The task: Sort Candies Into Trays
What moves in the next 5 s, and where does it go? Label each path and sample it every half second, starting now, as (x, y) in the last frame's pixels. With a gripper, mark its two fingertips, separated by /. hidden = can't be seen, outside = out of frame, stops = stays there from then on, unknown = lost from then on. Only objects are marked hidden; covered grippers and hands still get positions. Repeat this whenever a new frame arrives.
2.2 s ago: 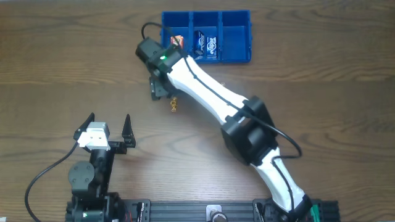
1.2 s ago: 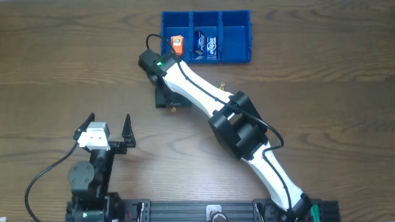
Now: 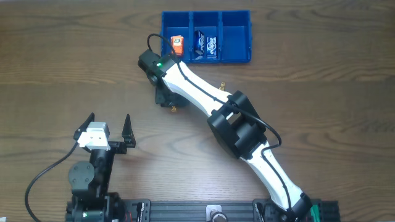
gold wrapped candy: (173, 104) hidden hidden hidden hidden hidden (238, 45) hidden (238, 45) stops
robot's right gripper: (172, 105)/(180, 105) (174, 104)/(177, 104) (201, 37)/(205, 38) (236, 13)/(240, 14) (235, 22)/(239, 22) (225, 21)/(250, 23) (225, 34)/(253, 33) (215, 76)/(243, 76) (214, 105)/(238, 105) (213, 104)/(235, 105) (219, 105)/(228, 105)

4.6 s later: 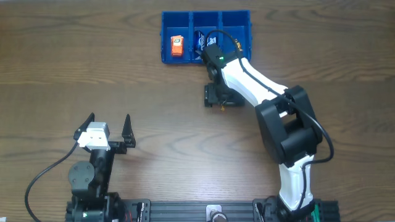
gold wrapped candy: (223, 103) (223, 103) (223, 104) hidden hidden hidden (236, 51) hidden hidden hidden hidden
robot's right gripper: (214, 105)/(235, 105) (219, 105)/(228, 105) (223, 106)/(227, 106) (228, 72)/(233, 73) (243, 11)/(248, 12) (234, 21)/(245, 21) (228, 29)/(249, 29) (211, 61)/(233, 61) (213, 83)/(232, 84) (213, 89)/(230, 90) (215, 89)/(229, 91)

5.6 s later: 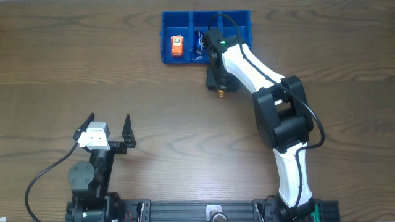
gold wrapped candy: (222, 89) (221, 89) hidden hidden hidden hidden (235, 38) stops
robot's right gripper: (217, 89)/(227, 90) (219, 89)/(225, 89) (221, 90)/(225, 91) (241, 4)/(246, 5) (239, 16)/(243, 17) (230, 19)/(249, 19) outside (308, 45)/(352, 49) (296, 91)/(336, 95) (293, 103)/(330, 106) (284, 111)/(318, 113)

